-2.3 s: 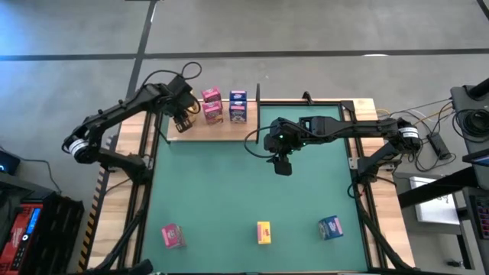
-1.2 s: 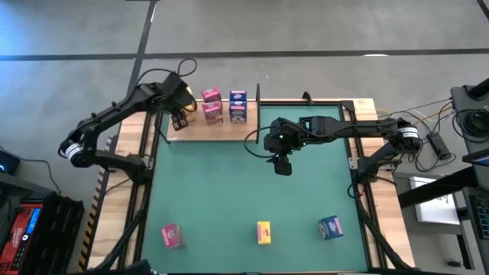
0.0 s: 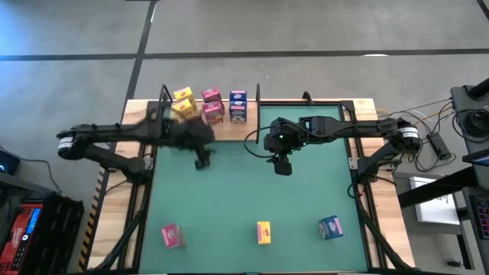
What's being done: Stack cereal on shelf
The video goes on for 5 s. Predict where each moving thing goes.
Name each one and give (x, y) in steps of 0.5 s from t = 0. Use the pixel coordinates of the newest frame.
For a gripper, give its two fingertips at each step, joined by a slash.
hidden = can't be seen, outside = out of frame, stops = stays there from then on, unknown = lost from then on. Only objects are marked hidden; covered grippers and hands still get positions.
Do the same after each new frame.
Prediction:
robot's left gripper: (214, 140)/(216, 149) (217, 172)/(218, 181) (208, 191)/(212, 199) (194, 203)/(201, 206) (174, 207)/(187, 210) (162, 232)/(180, 233) (162, 236)/(179, 237) (167, 231)/(181, 233) (176, 223)/(182, 225) (189, 190)/(194, 195) (203, 157)/(206, 163)

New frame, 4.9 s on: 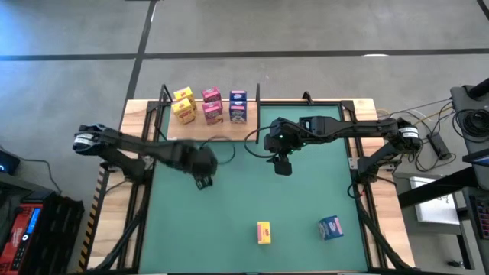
pink cereal box: hidden (212, 141) (213, 127) hidden hidden hidden hidden (212, 121) stops
robot's left gripper: (201, 164)/(204, 170) (210, 138)/(212, 144) (213, 125)/(214, 132) (213, 124)/(213, 131) (214, 121)/(214, 129) (214, 119)/(214, 128) (212, 116)/(212, 126) (208, 114)/(209, 124) (212, 155)/(215, 166) (235, 167)/(237, 178) (238, 162)/(240, 174)

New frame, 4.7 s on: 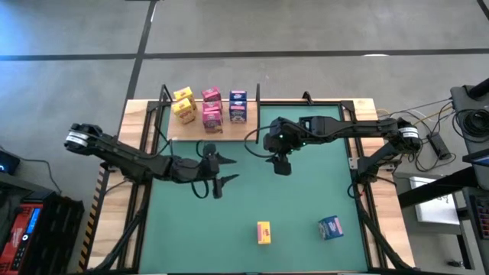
blue cereal box: (331, 228) (331, 228) (331, 228) (331, 228) (331, 228) (331, 228) (331, 228) hidden hidden (293, 180) (275, 164)
robot's right gripper: (265, 160)/(264, 149) (256, 157)/(257, 147) (265, 165)/(269, 158) (307, 181)/(313, 175) (326, 204)/(334, 200) (325, 221)/(336, 218) (324, 230)/(335, 227) (329, 235)/(337, 232) (312, 218)/(317, 214) (286, 181)/(290, 176) (271, 167)/(275, 162)

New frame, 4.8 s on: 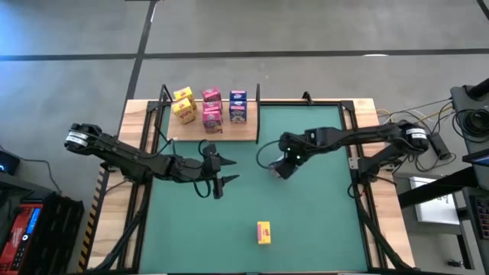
blue cereal box: (279, 167) (268, 161) (263, 158) stops
robot's left gripper: (237, 163)/(239, 175) (238, 161)/(241, 172) (238, 161)/(241, 172) (237, 161)/(240, 172) (237, 162)/(240, 172) (241, 184)/(243, 193) (244, 203)/(248, 211) (227, 192)/(233, 200) (219, 197)/(225, 204) (246, 212)/(252, 217) (256, 217)/(264, 223)
robot's right gripper: (279, 168)/(283, 163) (263, 164)/(266, 159) (262, 160)/(265, 154) (261, 160)/(265, 151) (274, 177)/(278, 166) (281, 208)/(282, 195) (280, 216)/(279, 203) (279, 218)/(274, 206) (278, 219)/(270, 208) (291, 211)/(288, 198) (300, 206)/(296, 194)

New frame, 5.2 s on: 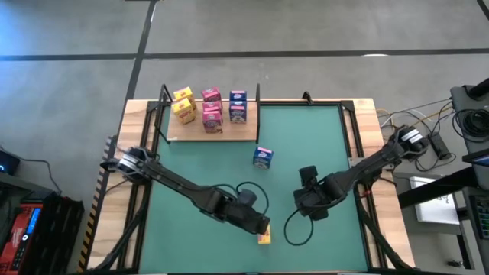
robot's left gripper: (255, 218)/(264, 223) (256, 216)/(266, 220) (255, 218)/(265, 222) (256, 221)/(266, 224) (253, 225)/(263, 228) (255, 224)/(266, 228) (256, 225)/(267, 228) (257, 226)/(267, 230) (258, 230)/(268, 234) (259, 231)/(272, 235) (257, 226)/(271, 229)
robot's right gripper: (303, 203)/(300, 191) (303, 188)/(302, 176) stops

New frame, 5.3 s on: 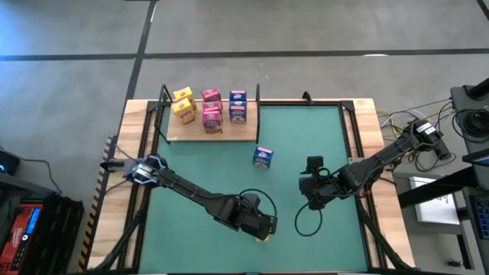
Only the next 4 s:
yellow cereal box: (262, 230) (260, 230) (250, 219) (235, 198) (201, 167) (191, 149) hidden hidden (187, 130)
robot's left gripper: (255, 222)/(268, 225) (257, 224)/(265, 226) (244, 215)/(251, 219) (230, 186)/(236, 192) (205, 158)/(210, 164) (188, 142)/(195, 144) (186, 128)/(193, 126) (182, 129)/(187, 123) (178, 128)/(181, 121)

